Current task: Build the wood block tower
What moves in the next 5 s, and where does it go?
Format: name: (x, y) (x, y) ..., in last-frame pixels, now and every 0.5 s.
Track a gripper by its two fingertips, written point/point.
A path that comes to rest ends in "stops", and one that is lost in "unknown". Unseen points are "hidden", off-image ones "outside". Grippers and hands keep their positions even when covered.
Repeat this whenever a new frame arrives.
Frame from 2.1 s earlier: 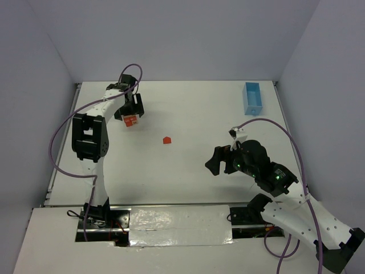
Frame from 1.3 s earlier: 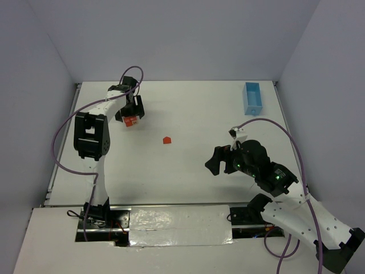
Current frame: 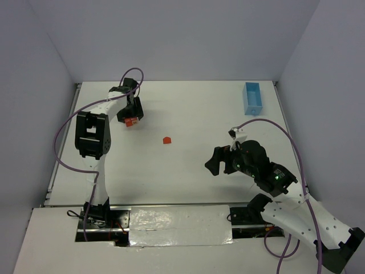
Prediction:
robot's left gripper: (125, 122)/(139, 119) (124, 124)/(139, 121) (118, 110)/(136, 106) (157, 132)/(176, 132) (160, 140)/(176, 140) (162, 132)/(175, 142) (160, 128)/(171, 139) (106, 122)/(127, 120) (107, 143)/(127, 142) (113, 142)/(133, 143) (118, 143)/(138, 146)
robot's right gripper: (206, 164)/(222, 159) (206, 164)/(222, 159) (206, 164)/(222, 159) (211, 158)/(229, 155) (210, 159)/(228, 156) (209, 161)/(226, 157) (208, 162)/(225, 157) (192, 161)/(208, 156) (163, 148)/(171, 135) (168, 139)/(170, 130) (167, 144)/(169, 135)

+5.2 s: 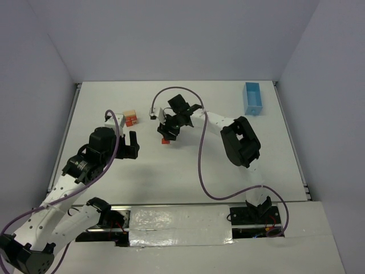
red roof-shaped block: (165, 140) hidden hidden (176, 140) (173, 150) (172, 152) (174, 158) (175, 164) (179, 170) (176, 168) (175, 166)
robot's left gripper: (119, 144)/(138, 146) (120, 144)/(139, 146) (121, 144)/(139, 146) (145, 146)/(158, 146) (159, 148)/(163, 144) (166, 159)/(171, 155) (158, 150)/(168, 154) (165, 154)/(170, 170) (174, 163)/(174, 182) (174, 162)/(175, 175) (174, 162)/(175, 173)
robot's right gripper: (165, 141)/(166, 131) (164, 144)/(165, 137) (165, 143)/(166, 137) (175, 143)/(176, 135) (170, 158)/(171, 150) (170, 157)/(171, 149) (172, 163)/(172, 154) (174, 168)/(174, 160) (179, 176)/(177, 168) (174, 172)/(174, 163) (173, 171)/(173, 162)

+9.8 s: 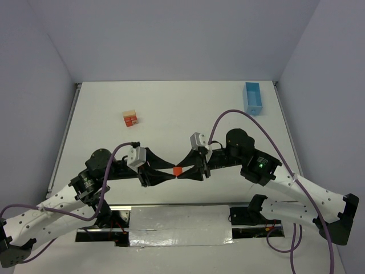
red roof-shaped block: (178, 171) (177, 170) (173, 167) (169, 164) (169, 164) (169, 164) (169, 165) (168, 164) (168, 162) (176, 169) (176, 171)
robot's left gripper: (175, 168)/(176, 176) (174, 165)/(174, 174) (170, 161)/(171, 170) (165, 160)/(166, 168) (166, 159)/(166, 168) (166, 160)/(166, 168) (166, 160)/(166, 168) (165, 159)/(166, 168) (168, 152)/(170, 174) (170, 155)/(173, 174) (176, 163)/(178, 178)
robot's right gripper: (177, 176)/(176, 167) (176, 179)/(175, 158) (182, 176)/(182, 151) (183, 170)/(181, 152) (177, 166)/(175, 154) (176, 170)/(173, 160) (175, 172)/(171, 159) (172, 168)/(170, 160) (170, 166)/(168, 157) (178, 173)/(176, 164) (179, 175)/(177, 167)

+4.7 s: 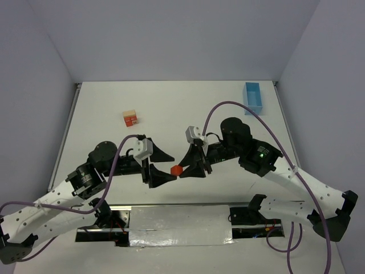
red roof-shaped block: (177, 170) (176, 171) (176, 172) (176, 172) (176, 171) (177, 167) (164, 137) (140, 111) (120, 101) (126, 109) (126, 107)
robot's left gripper: (175, 160)/(177, 177) (175, 164)/(176, 178) (177, 167)/(178, 179) (177, 166)/(178, 178) (176, 166)/(177, 176) (177, 166)/(179, 173) (165, 142)/(170, 148) (136, 101)/(140, 106) (122, 100)/(124, 105) (124, 104)/(126, 109) (124, 104)/(126, 108)
robot's right gripper: (179, 175)/(178, 166) (178, 176)/(177, 168) (178, 177)/(177, 169) (178, 177)/(177, 169) (178, 176)/(177, 168) (179, 176)/(178, 167) (190, 163)/(196, 139) (190, 159)/(198, 139) (189, 163)/(197, 145) stops

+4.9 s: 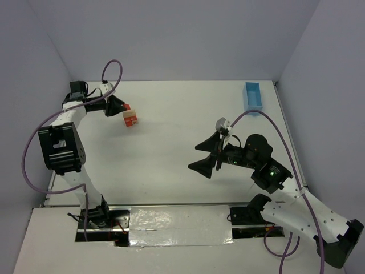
robot's left gripper: (124, 104)/(126, 108) (125, 105)/(127, 109) (127, 106)/(129, 110) (127, 109)/(129, 112) (125, 104)/(130, 115) (122, 96)/(132, 107) (130, 89)/(134, 92) (139, 117)/(139, 117) (136, 121)/(136, 121) (112, 98)/(131, 107) (68, 150)/(91, 142)
robot's right gripper: (188, 165)/(195, 147) (187, 166)/(194, 148) (187, 167)/(193, 149) (187, 168)/(193, 150) (187, 169)/(192, 151) (187, 168)/(193, 150) (191, 159)/(201, 142) (192, 157)/(203, 140) (191, 157)/(202, 140) (198, 148)/(213, 136) (246, 138)/(268, 140)

